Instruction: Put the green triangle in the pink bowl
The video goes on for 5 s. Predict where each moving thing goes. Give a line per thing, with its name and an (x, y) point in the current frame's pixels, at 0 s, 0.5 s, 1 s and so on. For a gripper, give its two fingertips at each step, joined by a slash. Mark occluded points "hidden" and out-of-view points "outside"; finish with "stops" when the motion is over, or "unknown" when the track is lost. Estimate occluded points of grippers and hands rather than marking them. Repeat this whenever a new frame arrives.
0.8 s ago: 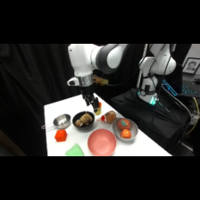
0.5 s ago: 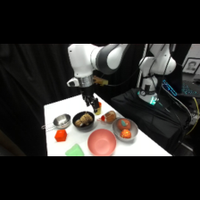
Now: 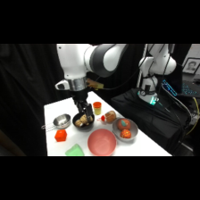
green triangle beanbag: (75, 152) (75, 152) (75, 152) (75, 152) (75, 152) (75, 152) (75, 152) (74, 152) (79, 147) (83, 142) (88, 140)
black robot gripper: (80, 113)/(89, 121) (69, 125)/(78, 134) (65, 139)/(73, 149) (68, 144)/(74, 153) (70, 147)/(76, 155) (73, 149)/(77, 157) (73, 153)/(75, 156) (74, 153)/(75, 156) (79, 147)/(80, 150) (84, 142)/(85, 144) (89, 139)/(91, 141)

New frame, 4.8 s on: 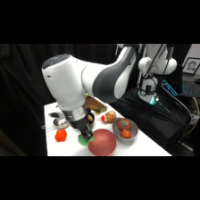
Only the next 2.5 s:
green triangle beanbag: (86, 139) (91, 140) (97, 140) (101, 141) (102, 144) (102, 146)
black robot gripper: (87, 138)/(88, 141) (92, 139)/(94, 141) (98, 140)/(100, 142) (103, 140)/(105, 142) (100, 137)/(106, 142) (98, 135)/(107, 142)

